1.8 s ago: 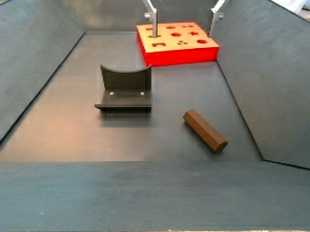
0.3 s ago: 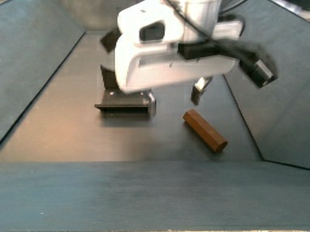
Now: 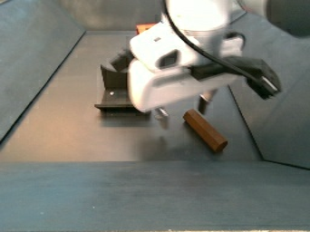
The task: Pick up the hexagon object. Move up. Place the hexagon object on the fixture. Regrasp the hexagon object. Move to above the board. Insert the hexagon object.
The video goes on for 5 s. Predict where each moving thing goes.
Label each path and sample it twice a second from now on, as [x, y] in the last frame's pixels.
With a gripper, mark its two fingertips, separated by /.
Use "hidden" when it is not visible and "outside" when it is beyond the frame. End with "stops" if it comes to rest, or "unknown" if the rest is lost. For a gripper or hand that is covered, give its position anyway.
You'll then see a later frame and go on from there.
brown hexagonal peg: [205, 131] [205, 131] [209, 130] [211, 129] [214, 123] [219, 107] [227, 83] [218, 63] [196, 50] [173, 48] [150, 47]
gripper: [165, 125]/[197, 113] [184, 134]/[211, 119] [193, 131]/[205, 124] [195, 130]/[207, 123] [195, 126]/[207, 119] [199, 109]/[212, 102] [203, 86]/[217, 80] [210, 57]/[226, 51] [178, 52]/[195, 50] [159, 52]/[175, 52] [143, 52]/[159, 52]

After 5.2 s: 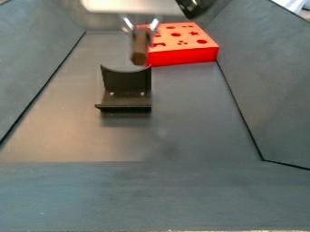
brown hexagonal peg: [140, 46] [132, 36] [124, 26] [126, 46] [126, 77] [125, 81] stops
gripper: [133, 45]/[150, 45] [114, 24]/[133, 25] [115, 21]/[134, 22] [116, 37]/[134, 37] [117, 68]/[133, 67] [117, 77]/[132, 76] [105, 69]/[140, 68] [100, 43]/[139, 43] [100, 15]/[140, 13] [102, 7]/[142, 4] [102, 10]/[142, 5]

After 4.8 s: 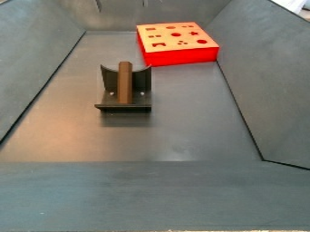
brown hexagonal peg: [125, 83] [125, 83] [125, 83] [125, 83] [125, 83] [125, 83] [125, 83] [125, 80] [125, 65] [126, 50] [125, 19]
gripper: [102, 9]/[142, 5] [101, 11]/[142, 6] [102, 9]/[144, 6] [102, 7]/[145, 5] [101, 6]/[145, 3] [106, 31]/[147, 28] [109, 58]/[147, 55] [111, 76]/[146, 74] [119, 70]/[135, 68] [118, 45]/[135, 42] [115, 13]/[134, 10]

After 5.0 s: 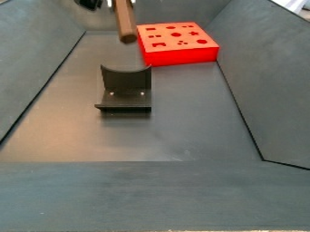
brown hexagonal peg: [125, 19] [124, 1] hidden hidden hidden hidden [191, 0] [195, 8] [200, 19] [200, 24] [203, 24]
gripper: [115, 13]/[134, 10] outside outside outside outside outside outside [194, 6]/[206, 6] [193, 15]/[206, 15] [194, 19]/[206, 19] [197, 20]/[209, 20]

